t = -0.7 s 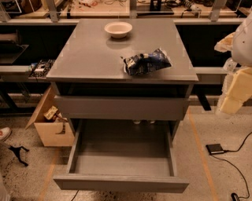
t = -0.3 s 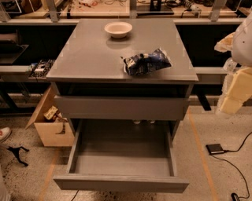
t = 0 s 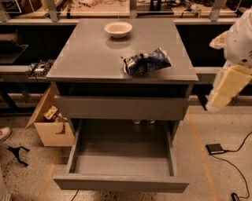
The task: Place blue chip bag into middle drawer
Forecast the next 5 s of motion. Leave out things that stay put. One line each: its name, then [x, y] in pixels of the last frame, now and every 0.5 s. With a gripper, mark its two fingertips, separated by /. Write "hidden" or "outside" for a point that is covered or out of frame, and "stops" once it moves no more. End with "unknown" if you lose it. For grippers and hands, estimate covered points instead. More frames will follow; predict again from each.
blue chip bag: [147, 63] [147, 63] [147, 63] [147, 63] [146, 64] [144, 66] [148, 70] [157, 74] [161, 80] [159, 90] [149, 114]
robot gripper: [211, 109]/[211, 45] [180, 93]/[188, 38] [159, 80]/[173, 30] [149, 82]/[163, 37] [144, 79]/[154, 47] [143, 74]/[147, 59] [150, 70]/[152, 62] [160, 70]/[160, 63] [167, 75]/[166, 67] [164, 86]/[163, 77] [154, 110]/[154, 102]

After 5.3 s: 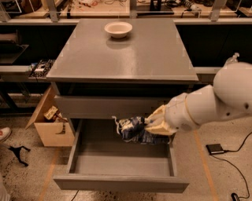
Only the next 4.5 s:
blue chip bag: [142, 132] [135, 143] [134, 140] [132, 140] [131, 141] [127, 144] [125, 145] [124, 145] [124, 145] [122, 154]
robot gripper: [146, 128]/[146, 121] [139, 141]/[139, 134] [138, 139]/[139, 132] [136, 139]/[137, 133] [134, 141]/[135, 135] [131, 143]/[132, 138] [129, 144]/[130, 139] [128, 144]/[129, 139] [127, 144]/[128, 139] [125, 153]/[136, 133]

